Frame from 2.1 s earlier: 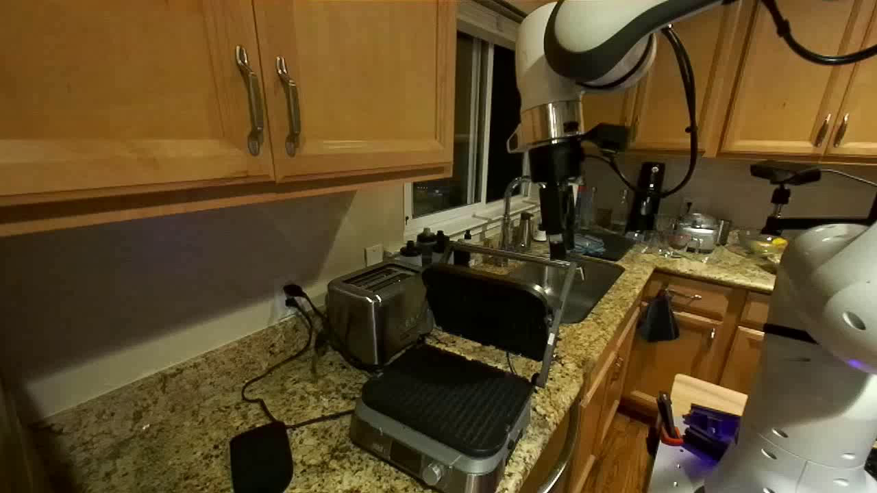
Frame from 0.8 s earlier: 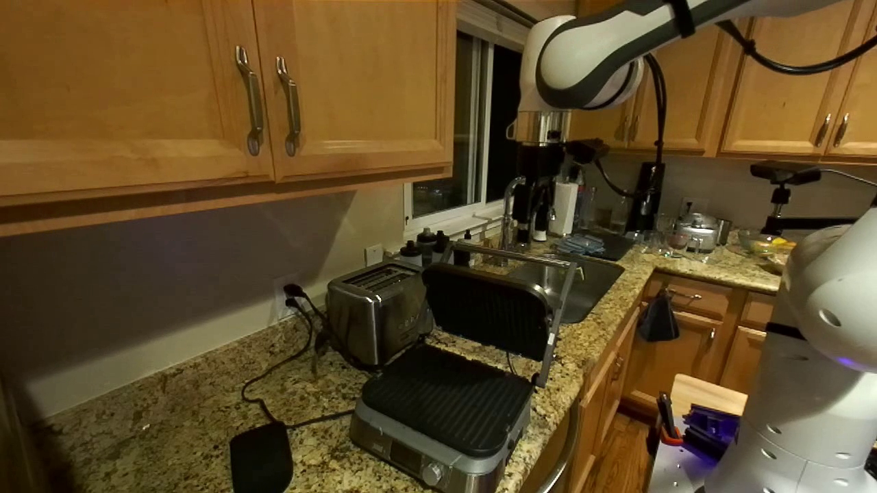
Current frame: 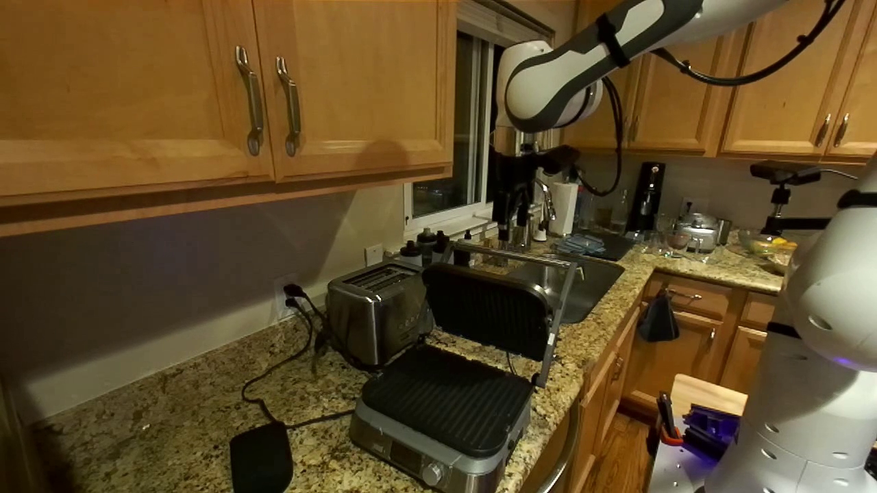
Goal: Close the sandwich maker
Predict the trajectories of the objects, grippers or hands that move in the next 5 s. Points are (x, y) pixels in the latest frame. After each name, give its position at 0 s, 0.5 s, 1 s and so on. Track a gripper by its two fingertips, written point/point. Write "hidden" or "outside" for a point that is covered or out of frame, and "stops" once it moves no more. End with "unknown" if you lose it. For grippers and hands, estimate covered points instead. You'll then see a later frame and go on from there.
gripper: (521, 224)/(505, 238) (523, 227)/(507, 240) (526, 230)/(508, 242) (517, 241)/(498, 251) (522, 250)/(503, 262) (518, 261)/(504, 270) (512, 271)/(506, 274) (508, 271)/(506, 273) (502, 266)/(500, 268) (492, 262)/(490, 263) (471, 265)/(469, 266)

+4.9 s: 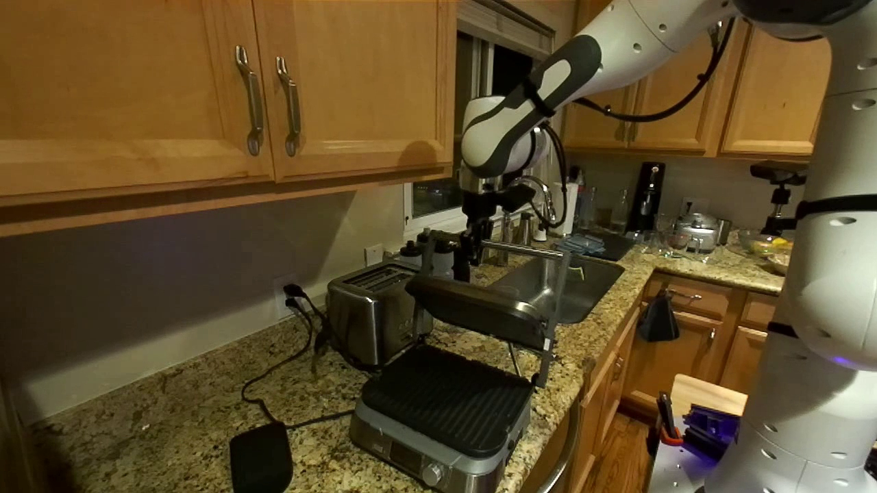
sandwich maker lid: (482, 305) (475, 310) (466, 319) (458, 334) (452, 353) (447, 367) (447, 376) (447, 382) stops
gripper: (477, 263)/(476, 264) (462, 267)/(460, 269) (450, 276)/(448, 278) (434, 296)/(433, 298) (419, 322)/(418, 325) (403, 344)/(401, 346) (387, 356)/(386, 358) (381, 372)/(379, 374) (379, 371)/(377, 373) (385, 360)/(375, 374) (389, 345)/(371, 370)

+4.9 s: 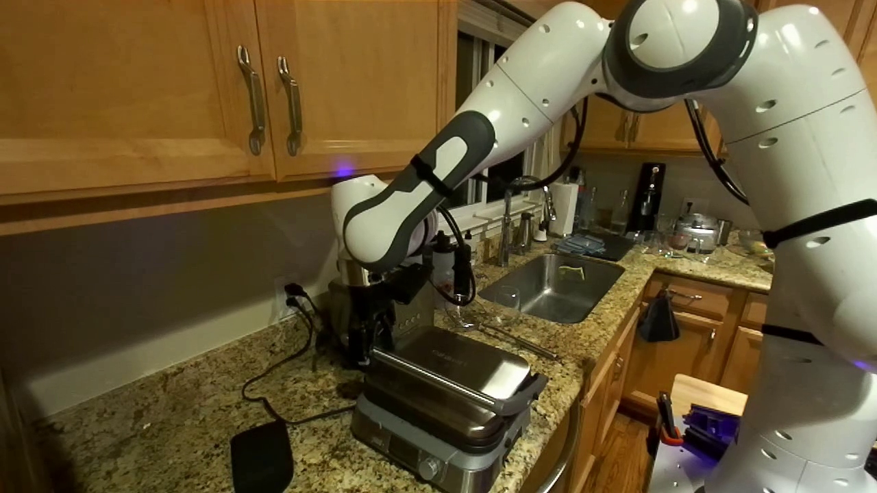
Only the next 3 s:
gripper: (388, 348)/(372, 371) (390, 344)/(374, 369) (384, 333)/(368, 359) (369, 324)/(353, 351) (413, 285)/(400, 312) (463, 240)/(444, 259) (495, 217)/(473, 231)

